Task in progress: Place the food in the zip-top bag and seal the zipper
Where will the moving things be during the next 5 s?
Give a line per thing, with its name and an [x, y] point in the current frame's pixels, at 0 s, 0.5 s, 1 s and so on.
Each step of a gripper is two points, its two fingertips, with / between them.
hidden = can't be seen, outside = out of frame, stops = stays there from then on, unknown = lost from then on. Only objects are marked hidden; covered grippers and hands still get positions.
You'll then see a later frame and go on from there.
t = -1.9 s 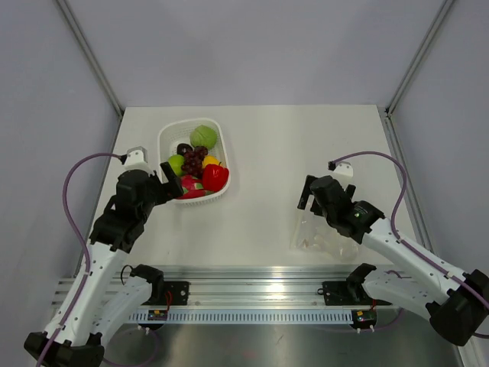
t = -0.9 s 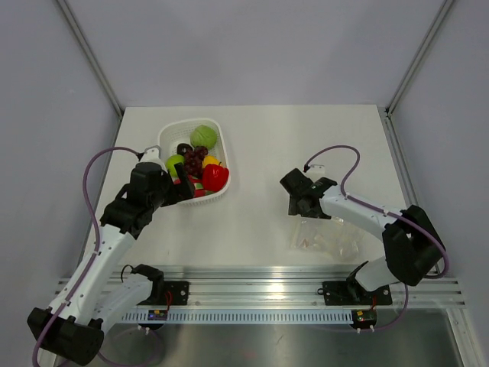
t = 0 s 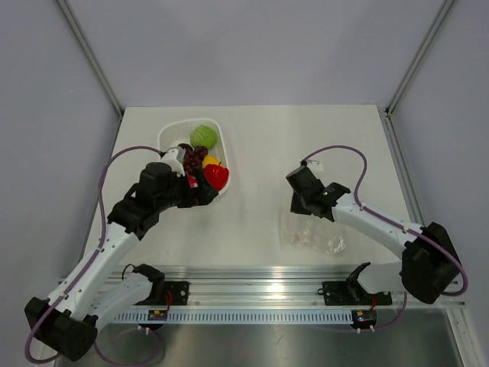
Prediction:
clear zip-top bag: [314, 229] [302, 221] [294, 216] [300, 203] [297, 198] [298, 205] stops
robot's left gripper: [194, 194]/[217, 192] [244, 213]/[263, 213] [257, 206]/[274, 206] [270, 201]/[270, 201] [273, 180]/[273, 180] [250, 186]/[270, 190] [206, 156]/[233, 156] [199, 168]/[224, 169] [204, 169]/[224, 170] [205, 172]/[226, 173] [204, 170]/[221, 171]
robot's right gripper: [296, 207]/[296, 207] [282, 203]/[282, 203] [280, 204]/[280, 204] [296, 198]/[296, 198] [314, 171]/[314, 171] [301, 195]/[301, 195] [295, 191]/[295, 191] stops

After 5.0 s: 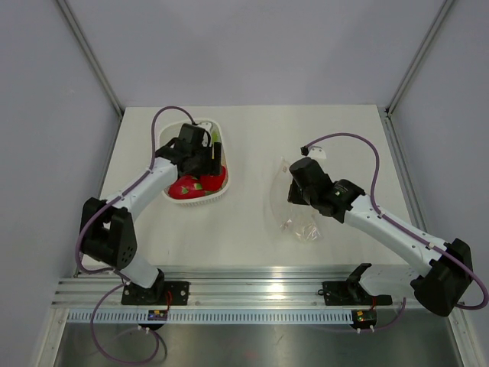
clear zip-top bag: [295, 203] [290, 202] [254, 186] [244, 184] [239, 188] [236, 192] [234, 191] [231, 181] [226, 169] [223, 168] [224, 177]
red bell pepper: [213, 177] [207, 172] [205, 168] [209, 162] [215, 165] [212, 167] [208, 170] [207, 174] [207, 176] stops
robot's left gripper: [203, 170]/[220, 171] [196, 164]/[215, 165] [194, 159]/[213, 159] [197, 153]/[216, 154] [203, 157]/[220, 156] [200, 161]/[217, 158] [201, 160]/[217, 157] [199, 166]/[215, 163] [200, 167]/[216, 164] stops
robot's right gripper: [291, 192]/[291, 192] [286, 193]/[286, 193] [243, 173]/[243, 173] [230, 173]/[230, 173] [223, 174]/[223, 174] [222, 174]/[222, 174] [220, 174]/[220, 174] [212, 153]/[212, 153] [211, 155]/[211, 155] [213, 157]/[213, 157] [211, 160]/[211, 160]

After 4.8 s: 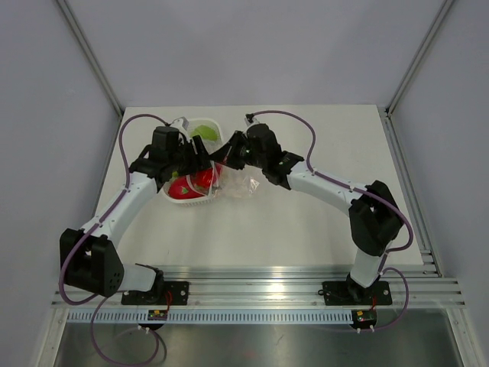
clear zip-top bag: [223, 174] [225, 180] [227, 183] [232, 183] [261, 178] [280, 178] [278, 164] [276, 150] [281, 163] [285, 177] [282, 179]
red bell pepper: [208, 175] [214, 180] [220, 183] [224, 184] [255, 182] [275, 185] [270, 174] [265, 163] [283, 182] [298, 200] [294, 200]
robot's left gripper: [200, 167]/[215, 163] [194, 172]/[215, 167] [187, 168]/[206, 164] [205, 179]/[206, 179] [233, 151]/[233, 151] [261, 170]/[261, 170] [265, 175]/[265, 175] [269, 141]/[269, 141] [268, 173]/[268, 173] [265, 171]/[267, 171] [211, 154]/[230, 156]
robot's right gripper: [210, 158]/[210, 158] [214, 162]/[214, 162] [221, 165]/[221, 165] [224, 165]/[224, 165] [269, 147]/[269, 147] [287, 162]/[287, 162] [293, 184]/[293, 184] [299, 153]/[299, 153] [306, 165]/[306, 165] [295, 163]/[295, 163] [285, 165]/[285, 165]

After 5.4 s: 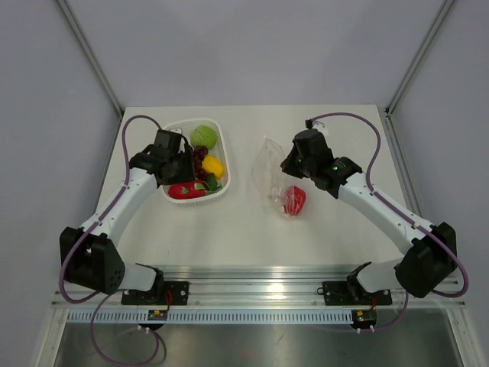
clear zip-top bag: [279, 178] [276, 178] [273, 177] [272, 178] stops
robot's left gripper: [180, 180]/[193, 178] [179, 185]/[190, 182] [179, 188]/[187, 186] [177, 188]/[185, 186] [179, 188]/[179, 188] [175, 170]/[175, 170] [178, 170]/[189, 169] [186, 187]/[208, 191] [187, 184]/[198, 186] [182, 182]/[200, 186] [182, 185]/[197, 189]
robot's right gripper: [283, 165]/[283, 165] [280, 165]/[280, 165] [277, 165]/[277, 165] [276, 166]/[276, 166] [275, 167]/[275, 167] stops

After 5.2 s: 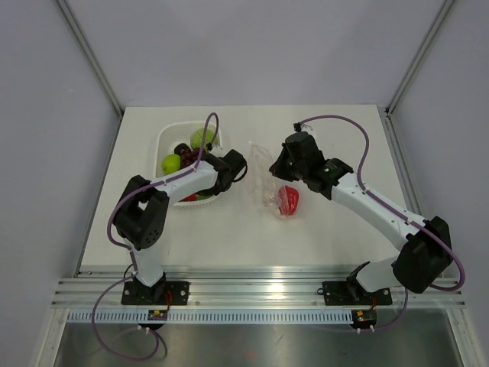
robot's left gripper: [184, 185]/[194, 188] [184, 185]/[192, 187] [187, 182]/[199, 178] [186, 194]/[200, 187] [185, 196]/[195, 189] [187, 194]/[194, 189] [190, 191]/[190, 191] [187, 183]/[187, 183] [185, 189]/[200, 181] [189, 198]/[203, 187] [194, 198]/[204, 189]

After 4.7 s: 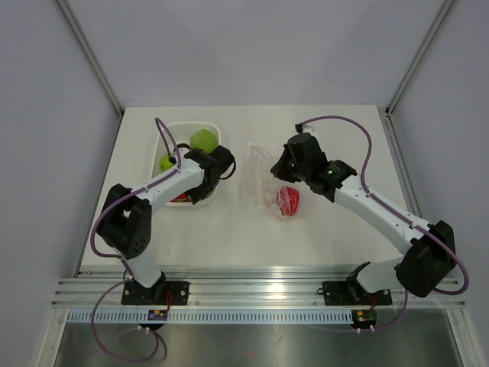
clear zip-top bag: [269, 180] [269, 180] [268, 182] [266, 184] [264, 185] [259, 184] [258, 183] [256, 180] [253, 178] [249, 181] [250, 188]
red bell pepper: [288, 200] [288, 200] [288, 201] [287, 201] [285, 202] [279, 201] [277, 200] [273, 198] [266, 200] [264, 200] [269, 198]
red and green dragon fruit: [180, 190] [180, 190] [179, 184] hidden hidden [210, 162] [229, 160] [241, 169] [242, 171] [243, 179] [245, 192]
robot's left gripper: [191, 198]/[203, 188] [198, 196]/[203, 191] [197, 190]/[197, 190] [189, 183]/[189, 183] [189, 176]/[189, 176] [208, 169]/[208, 169] [229, 165]/[229, 165] [241, 172]/[241, 172] [243, 175]/[243, 175] [240, 178]/[240, 178] [230, 182]/[244, 167]
robot's right gripper: [273, 170]/[273, 170] [273, 170]/[273, 170] [272, 170]/[272, 170] [265, 175]/[265, 175] [262, 176]/[262, 176] [258, 171]/[258, 171] [257, 171]/[257, 171] [255, 168]/[255, 168] [257, 165]/[257, 165] [255, 162]/[255, 162] [252, 163]/[252, 163]

